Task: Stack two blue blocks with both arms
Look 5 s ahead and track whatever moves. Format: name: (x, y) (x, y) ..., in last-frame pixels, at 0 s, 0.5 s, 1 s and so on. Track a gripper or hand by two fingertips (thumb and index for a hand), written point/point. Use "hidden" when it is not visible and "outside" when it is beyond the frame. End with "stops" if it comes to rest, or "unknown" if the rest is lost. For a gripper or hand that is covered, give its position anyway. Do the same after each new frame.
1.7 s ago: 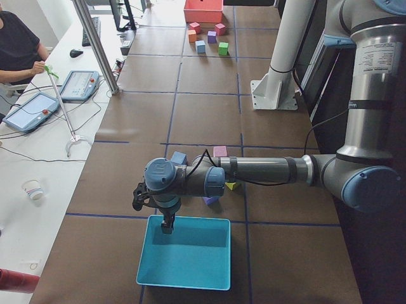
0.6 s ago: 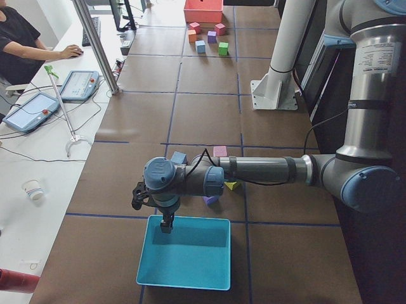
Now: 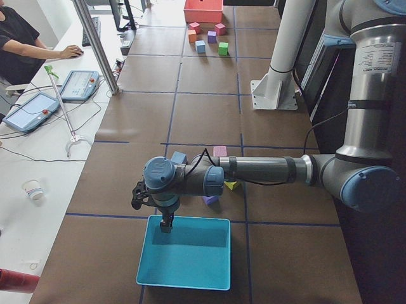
light blue block: (200, 47) (200, 47) (200, 47) (200, 47) (200, 47) (200, 47) (200, 47) (200, 47) (199, 46) (197, 54) (194, 68)
robot's left gripper: (171, 228)/(176, 205) (170, 227)/(175, 204) (170, 226)/(175, 203) (170, 226)/(175, 203) (169, 225)/(174, 202) (169, 225)/(174, 201) stops
robot's right gripper: (200, 2)/outside (196, 2)/outside (189, 10)/(189, 6) (189, 29)/(190, 24) (193, 40)/(193, 34) (197, 45)/(196, 39) (198, 49)/(198, 42) (200, 51)/(199, 44) (198, 47)/(197, 44) (194, 50)/(193, 46) (193, 75)/(194, 70)

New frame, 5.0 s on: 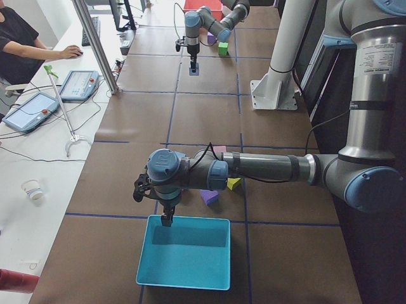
light blue block: (194, 69) (196, 79) (198, 89) stops
robot's left gripper: (171, 222)/(177, 199) (172, 224)/(177, 200) (173, 224)/(178, 201) (173, 224)/(178, 201) (173, 225)/(178, 201) (170, 220)/(176, 197) (164, 169)/(174, 150) (168, 154)/(178, 139) (171, 164)/(179, 150) (174, 166)/(182, 152) (174, 166)/(182, 153)
robot's right gripper: (193, 77)/(194, 72) (196, 90)/(198, 84) (197, 93)/(198, 87) (197, 93)/(198, 86) (197, 93)/(199, 84) (197, 79)/(199, 71) (194, 53)/(196, 45) (184, 27)/(184, 20) (181, 11)/(179, 4) (182, 5)/outside (182, 4)/outside

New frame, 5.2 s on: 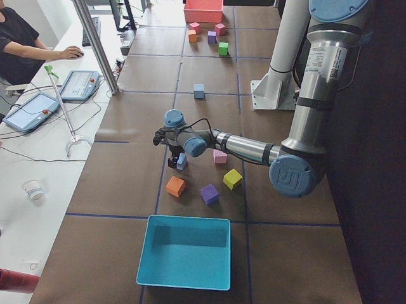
light blue block: (179, 160) (179, 160) (178, 152) (176, 126) (181, 107) (189, 90) (195, 80) (197, 79) (196, 81) stops
robot's left gripper: (175, 167)/(183, 154) (176, 168)/(183, 155) (177, 163)/(182, 154) (175, 133)/(178, 125) (180, 105)/(182, 97) (189, 91)/(190, 83) (195, 84)/(195, 77) (196, 84)/(197, 78) stops
robot's right gripper: (183, 4)/outside (183, 4)/outside (183, 4)/outside (194, 2)/outside (203, 1)/outside stops

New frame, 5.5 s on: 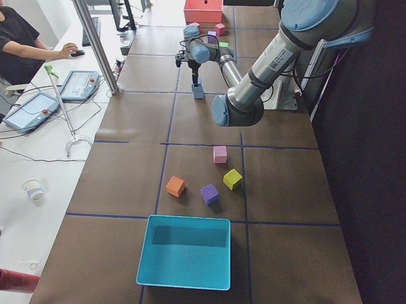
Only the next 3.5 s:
hand on the left: (73, 50)/(77, 51) (64, 54)/(68, 55) (56, 57)/(59, 60) (47, 61)/(50, 64) (46, 61)/(48, 64) (44, 63)/(46, 66) (41, 68)/(43, 71) (37, 72)/(40, 75)
robot's left gripper: (196, 87)/(196, 77) (196, 81)/(197, 70) (194, 82)/(195, 71) (177, 112)/(182, 100) (170, 164)/(177, 148) (170, 212)/(176, 190) (174, 223)/(179, 200) (178, 227)/(181, 204)

